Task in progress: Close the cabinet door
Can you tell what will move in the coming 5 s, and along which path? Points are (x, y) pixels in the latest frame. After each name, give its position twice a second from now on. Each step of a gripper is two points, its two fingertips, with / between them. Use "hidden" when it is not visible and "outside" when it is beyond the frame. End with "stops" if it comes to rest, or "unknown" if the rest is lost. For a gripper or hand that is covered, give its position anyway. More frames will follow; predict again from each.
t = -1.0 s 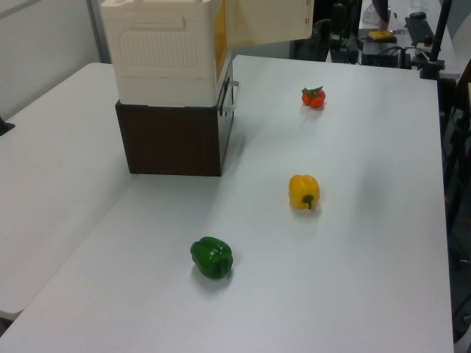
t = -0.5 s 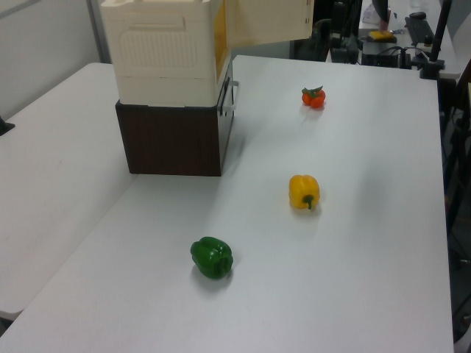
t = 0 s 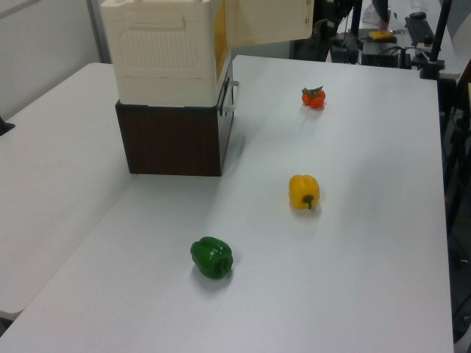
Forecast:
cream cabinet door: (270, 15) (270, 15) (270, 15) (271, 16) (270, 23) (262, 30) (247, 34) (232, 37) (223, 37) stops
gripper: (331, 36)/(330, 36) outside outside outside (297, 3)/(297, 3) (279, 17)/(279, 17) (258, 23)/(258, 23) (233, 27)/(233, 27) (222, 35)/(221, 34) (219, 33)/(219, 33) (224, 34)/(224, 34)

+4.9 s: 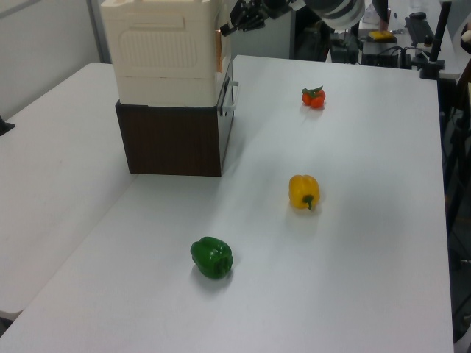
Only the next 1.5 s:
gripper: (223, 33)/(223, 33) (258, 47)/(257, 47) (320, 50)/(312, 53) (348, 53)/(334, 62)

